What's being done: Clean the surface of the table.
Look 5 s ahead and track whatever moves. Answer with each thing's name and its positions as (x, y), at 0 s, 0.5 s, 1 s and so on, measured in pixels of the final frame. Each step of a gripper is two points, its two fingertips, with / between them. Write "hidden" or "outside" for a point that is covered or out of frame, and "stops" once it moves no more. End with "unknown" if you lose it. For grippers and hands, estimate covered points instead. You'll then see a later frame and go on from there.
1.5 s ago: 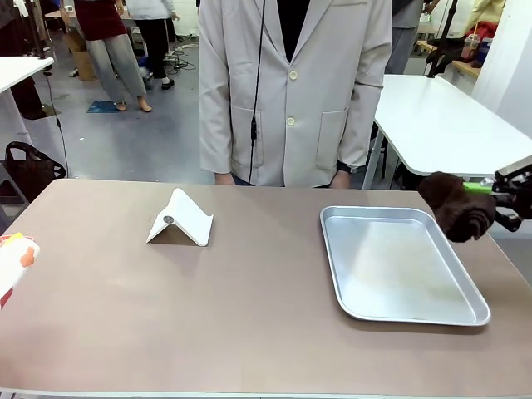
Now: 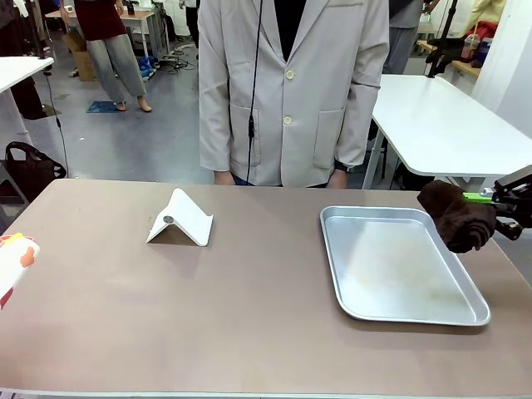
pink lint roller with black handle: (0, 268) (22, 213) (57, 161) (125, 161) (159, 177) (176, 186) (176, 185) (190, 194) (189, 198) (188, 203) (188, 207)
dark brown cloth: (458, 216) (418, 200) (368, 192) (309, 226) (292, 244) (290, 249) (292, 247) (293, 245) (291, 246) stops
robot's left gripper: outside outside outside (99, 141)/(93, 146) (146, 169)/(140, 171) (160, 171)/(154, 174) (160, 170)/(154, 172) (174, 182)/(167, 184) (173, 190)/(167, 192) (172, 193)/(166, 195) (173, 194)/(166, 196)
robot's right gripper: (462, 205)/(464, 199) (459, 201)/(460, 194) (373, 178)/(374, 172) (300, 217)/(298, 213) (288, 241)/(285, 237) (289, 239)/(286, 235) (290, 237)/(287, 234) (289, 236)/(286, 233) (286, 238)/(282, 235) stops

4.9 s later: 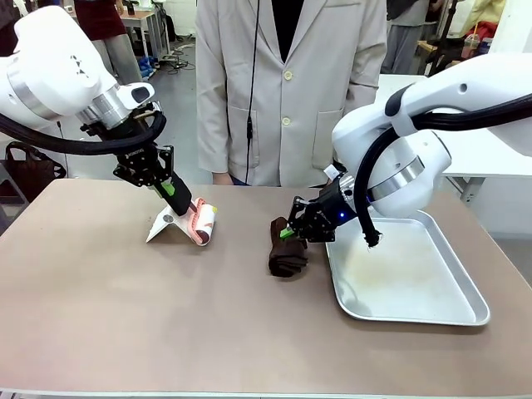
dark brown cloth: (288, 248) (288, 248) (290, 250) (298, 250) (297, 254) stops
robot's left gripper: (172, 194)/(166, 196) (179, 192)/(159, 198) (178, 187)/(155, 194) (162, 172)/(126, 183) (126, 162)/(89, 177) (67, 158)/(47, 185) (42, 180)/(39, 212) (63, 208)/(59, 236) stops
robot's right gripper: (286, 239)/(282, 236) (292, 244)/(278, 231) (292, 246)/(276, 231) (304, 242)/(277, 219) (324, 227)/(291, 208) (330, 242)/(303, 213) (388, 233)/(389, 192) (440, 242)/(453, 201) (435, 237)/(447, 197) stops

